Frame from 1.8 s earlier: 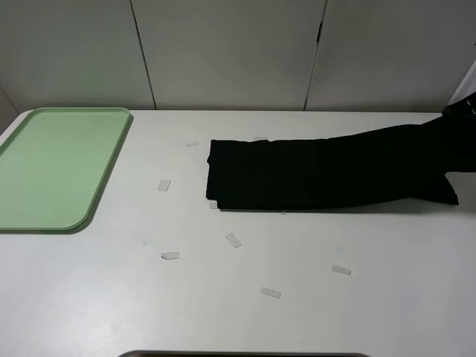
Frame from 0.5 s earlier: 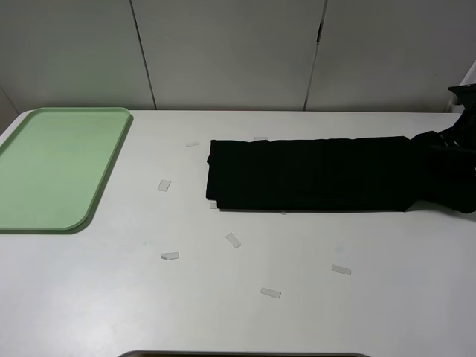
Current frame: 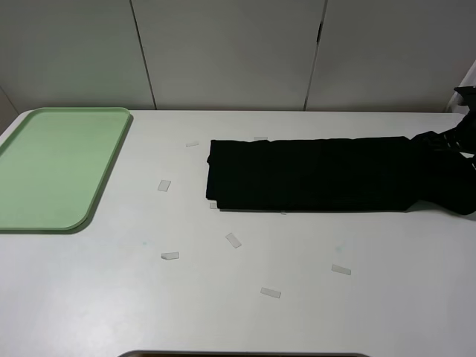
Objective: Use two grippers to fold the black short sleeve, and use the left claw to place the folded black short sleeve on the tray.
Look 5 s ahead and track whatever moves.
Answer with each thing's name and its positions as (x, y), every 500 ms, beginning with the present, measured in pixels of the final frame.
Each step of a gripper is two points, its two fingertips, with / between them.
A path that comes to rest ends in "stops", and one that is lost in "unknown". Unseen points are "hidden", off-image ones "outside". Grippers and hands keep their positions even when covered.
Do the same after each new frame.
black short-sleeve shirt: (342, 174) (342, 174) (345, 174) (348, 174) (357, 170) (361, 170) (358, 172) (352, 175) (345, 176) (341, 173) (341, 173)
right gripper: (439, 174)/(475, 181) (440, 180)/(457, 184) (442, 180)/(453, 184) (445, 180)/(451, 182) (469, 154)/(475, 155) (474, 149)/(475, 150) (449, 153)/(455, 153) (421, 158)/(427, 157) (396, 156)/(413, 150) (384, 124)/(438, 102) (439, 134)/(475, 118)

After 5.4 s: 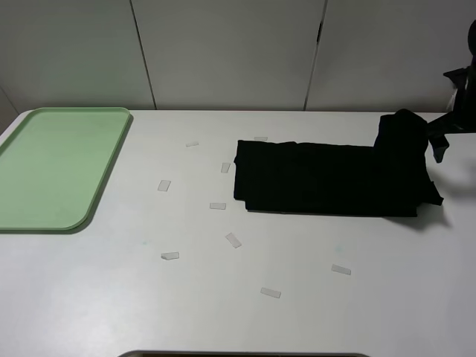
right gripper: (438, 162)/(475, 150) (394, 147)/(437, 155) (351, 143)/(391, 147) (339, 142)/(381, 143) (358, 117)/(412, 112) (381, 133)/(441, 128) (422, 174)/(475, 173) (470, 218)/(475, 219) outside outside outside

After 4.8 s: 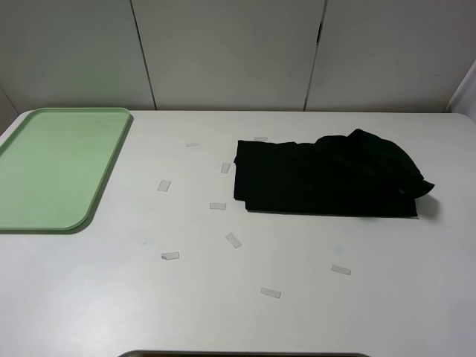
black short-sleeve shirt: (333, 176) (333, 176) (333, 176) (333, 176) (333, 176) (333, 176) (333, 176) (334, 176) (335, 176) (309, 171) (272, 164)
left gripper: outside outside outside outside (136, 115)/(196, 116) (216, 152)/(266, 152) (231, 171)/(275, 166) (248, 180)/(274, 176) (259, 181)/(268, 179) (239, 162)/(245, 161) (211, 137)/(217, 135)

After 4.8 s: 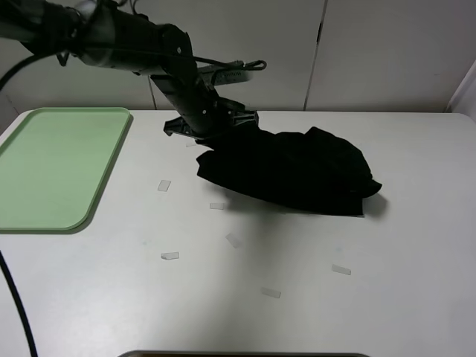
black short-sleeve shirt: (289, 168) (249, 158) (244, 154) (268, 164) (277, 165) (280, 163) (282, 162) (282, 162) (277, 165) stops
left gripper: (222, 148)/(228, 147) (196, 120)/(202, 119) (202, 114)/(208, 112) (256, 126)/(262, 125) (292, 141)/(299, 139) (279, 143)/(330, 141) (269, 107)/(327, 110) (254, 137)/(307, 146) (247, 170)/(293, 183) (249, 164)/(297, 177) (239, 122)/(295, 130)

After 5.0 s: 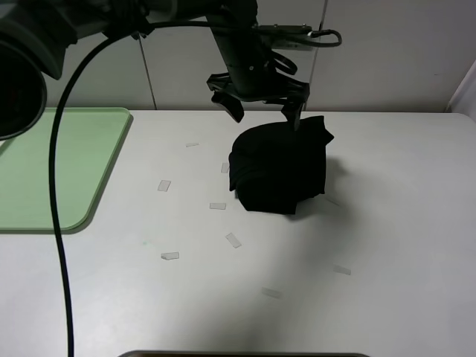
black short-sleeve shirt: (279, 164) (279, 164) (280, 166) (282, 169) (280, 169) (246, 156) (207, 141) (161, 137) (102, 151) (80, 155) (63, 156)
left gripper: (239, 122)/(295, 130) (220, 148)/(271, 145) (227, 176)/(275, 173) (238, 186)/(280, 186) (247, 185)/(266, 185) (217, 165)/(231, 165) (179, 142)/(192, 143) (134, 130)/(147, 132) (72, 139)/(87, 140) (43, 153)/(57, 153) (21, 164)/(35, 164)

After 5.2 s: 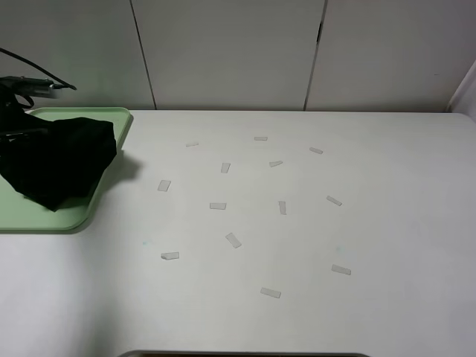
black short-sleeve shirt: (57, 160) (59, 161) (59, 162) (54, 164) (48, 166) (43, 168) stops
left gripper: (7, 167)/(24, 166) (0, 143)/(37, 140) (48, 128)/(97, 128) (36, 139)/(86, 137) (25, 151)/(76, 147) (14, 162)/(66, 157) (5, 136)/(40, 132) (0, 118)/(23, 116) outside outside outside

